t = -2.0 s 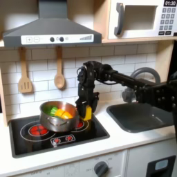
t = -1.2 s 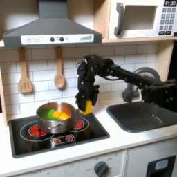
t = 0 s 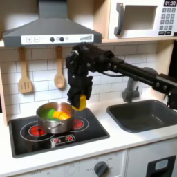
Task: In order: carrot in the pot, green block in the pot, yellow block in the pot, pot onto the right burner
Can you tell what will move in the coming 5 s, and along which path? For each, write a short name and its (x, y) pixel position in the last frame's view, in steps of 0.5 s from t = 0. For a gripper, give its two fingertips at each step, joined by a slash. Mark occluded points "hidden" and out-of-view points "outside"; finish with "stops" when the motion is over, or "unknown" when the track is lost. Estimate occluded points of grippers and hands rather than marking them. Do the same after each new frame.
toy carrot: (59, 115) (59, 115) (59, 115) (59, 115) (58, 115) (56, 115) (56, 115) (55, 115) (55, 115) (53, 115) (51, 115)
yellow block: (80, 103) (70, 105) (65, 104) (65, 105) (65, 110) (65, 115) stops
gripper: (77, 104)/(84, 97) (65, 105)/(73, 98) (58, 106)/(65, 100) (61, 105)/(68, 99) (62, 110)/(69, 103) (63, 108)/(73, 100) (69, 110)/(79, 102) (72, 113)/(83, 105) (72, 113)/(83, 105) (71, 112)/(81, 104) (65, 110)/(75, 103)

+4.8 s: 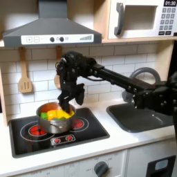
steel pot: (56, 118) (56, 118) (56, 118) (56, 119) (56, 122) (58, 123) (61, 122) (67, 119) (72, 116) (74, 116) (74, 116)
toy carrot: (51, 115) (51, 115) (50, 115) (49, 117) (49, 120) (50, 122) (54, 120) (59, 118) (64, 115) (66, 115) (66, 115)
green block: (58, 121) (57, 122) (56, 122) (58, 123) (60, 125) (62, 127) (66, 125) (72, 122) (76, 120) (77, 119) (78, 119)
yellow block: (65, 115) (64, 116) (62, 117) (62, 118) (62, 119) (64, 121) (67, 119) (73, 116) (77, 114) (79, 114) (79, 113)
gripper: (66, 110)/(77, 102) (65, 111)/(75, 103) (66, 116)/(76, 108) (70, 113)/(76, 109) (73, 111)/(74, 110) (73, 111)/(73, 111) (76, 109)/(76, 109) (83, 105)/(83, 105) (87, 104)/(87, 104) (87, 105)/(90, 103) (88, 104)/(98, 98)

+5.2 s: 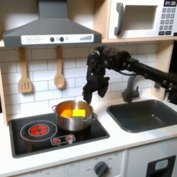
gripper: (88, 100)/(99, 94) (85, 89)/(96, 84) (80, 77)/(91, 73) (76, 64)/(89, 61) (74, 56)/(87, 53) (74, 55)/(87, 52) (67, 48)/(80, 45) (63, 48)/(66, 47) (63, 43)/(63, 43) (62, 42)/(62, 42) (67, 39)/(68, 39)

